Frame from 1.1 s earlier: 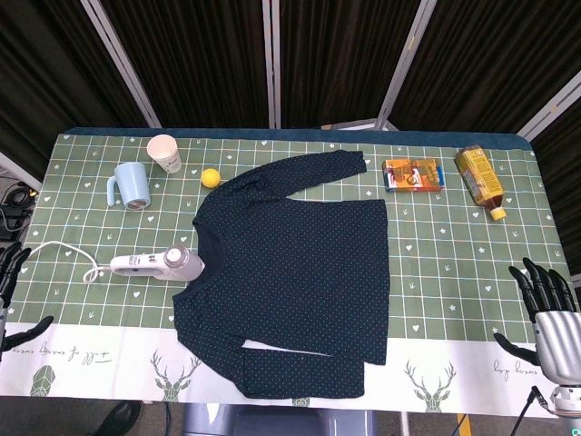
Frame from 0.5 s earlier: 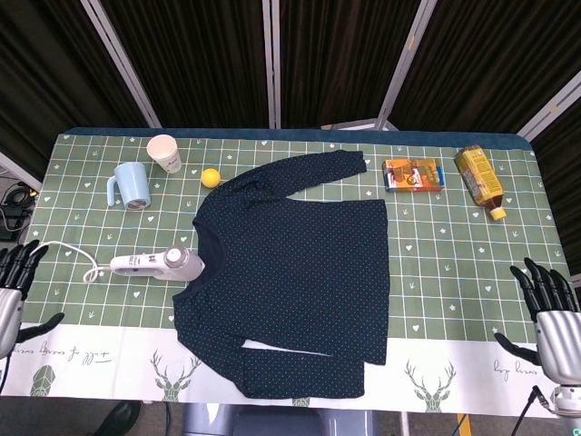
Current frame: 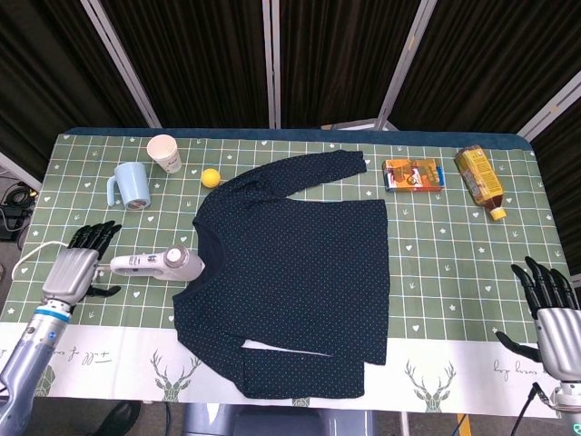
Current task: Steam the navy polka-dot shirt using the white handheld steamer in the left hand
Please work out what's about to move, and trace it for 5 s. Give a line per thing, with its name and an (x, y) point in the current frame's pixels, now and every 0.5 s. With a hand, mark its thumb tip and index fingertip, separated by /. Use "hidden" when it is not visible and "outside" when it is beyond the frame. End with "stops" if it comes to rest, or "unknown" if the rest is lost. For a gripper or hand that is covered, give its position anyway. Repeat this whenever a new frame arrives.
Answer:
white handheld steamer: (162, 265) (162, 265) (162, 265) (162, 264) (174, 259) (209, 251) (237, 253) (254, 260) (261, 268) (268, 281) (275, 292)
left robot hand: (120, 288)/(121, 226) (139, 277)/(145, 225) (146, 271)/(153, 239) (148, 272)/(152, 248) (158, 266)/(162, 243) (192, 259)/(198, 234) (219, 259)/(228, 235) (236, 263)/(249, 242) (242, 271)/(256, 250) (250, 284)/(264, 263) (257, 295)/(271, 272)
right robot hand: (497, 332)/(512, 265) (497, 331)/(513, 264) (497, 331)/(514, 264) (497, 331)/(512, 264) (497, 330)/(513, 263) (503, 326)/(521, 260) (507, 323)/(527, 257) (509, 323)/(530, 256) stops

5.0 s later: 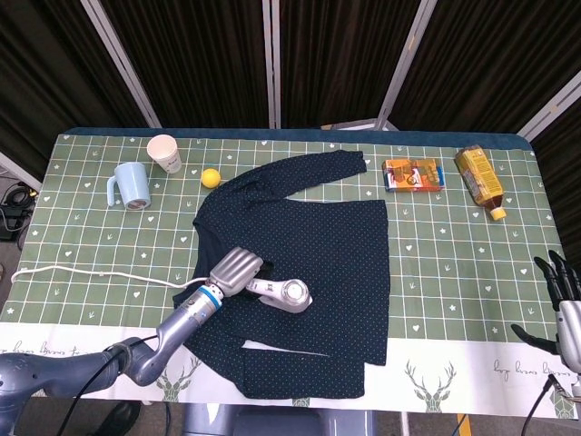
white handheld steamer: (275, 292) (268, 284) (252, 274) (248, 274) (262, 283) (275, 290) (266, 285) (249, 275) (236, 263) (217, 244) (171, 238)
left robot hand: (257, 295)/(271, 272) (250, 287)/(263, 265) (235, 279)/(247, 256) (232, 280)/(243, 256) (245, 288)/(257, 264) (257, 294)/(270, 271) (248, 289)/(261, 266) (231, 281)/(242, 258) (220, 271)/(229, 246) (201, 254)/(206, 228) (159, 250)/(160, 218)
right robot hand: (512, 325)/(535, 258) (510, 326)/(532, 258) (508, 326)/(529, 259) (507, 326)/(527, 259) (507, 326)/(529, 259) (508, 327)/(529, 259) (507, 327)/(527, 259) (505, 327)/(524, 260) (504, 328)/(523, 260) (503, 329)/(521, 261) (498, 331)/(515, 263)

